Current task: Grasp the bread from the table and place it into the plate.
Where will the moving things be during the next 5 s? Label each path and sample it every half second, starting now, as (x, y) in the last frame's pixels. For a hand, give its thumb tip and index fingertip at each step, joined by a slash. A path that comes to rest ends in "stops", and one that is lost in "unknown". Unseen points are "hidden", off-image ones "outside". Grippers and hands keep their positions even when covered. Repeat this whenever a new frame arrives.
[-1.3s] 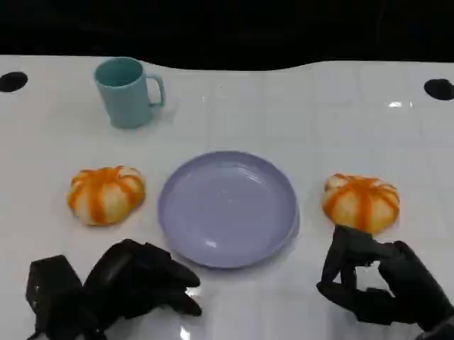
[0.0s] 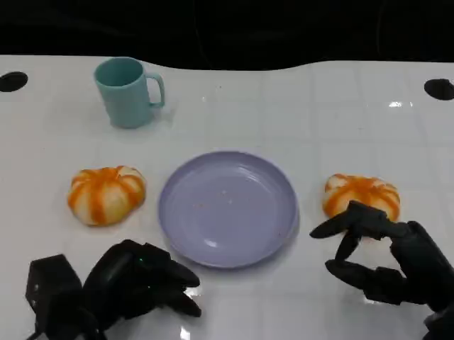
orange-striped bread roll: (361, 205) (361, 205) (361, 205) (361, 205) (361, 205) (361, 205) (361, 202) (362, 201) (356, 193) (338, 163) (292, 174)
right robot hand: (327, 264)/(312, 234) (344, 256)/(330, 201) (361, 248)/(347, 167) (353, 247)/(336, 167) (347, 246)/(328, 173) (350, 243)/(335, 175) (351, 233)/(340, 175) (350, 228)/(344, 182) (343, 225)/(338, 181) (326, 193)/(321, 150) (284, 204)/(272, 162)

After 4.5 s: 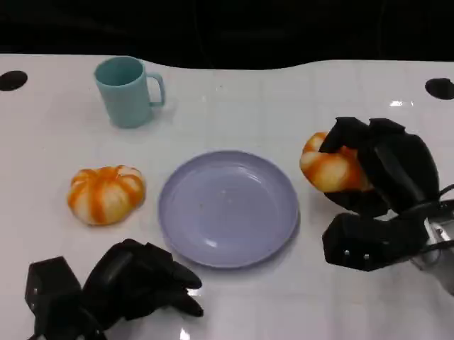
orange-striped bread roll: (338, 163) (292, 174) (261, 187) (255, 200) (249, 214) (247, 218) stops
right robot hand: (326, 193)/(321, 150) (284, 204)/(272, 162) (258, 212)/(240, 169) (255, 216)/(233, 167) (252, 221)/(226, 165) (262, 230)/(234, 170) (284, 247)/(259, 204) (319, 269)/(312, 255) (325, 277)/(325, 271) (322, 281)/(326, 277) (320, 285)/(327, 283)

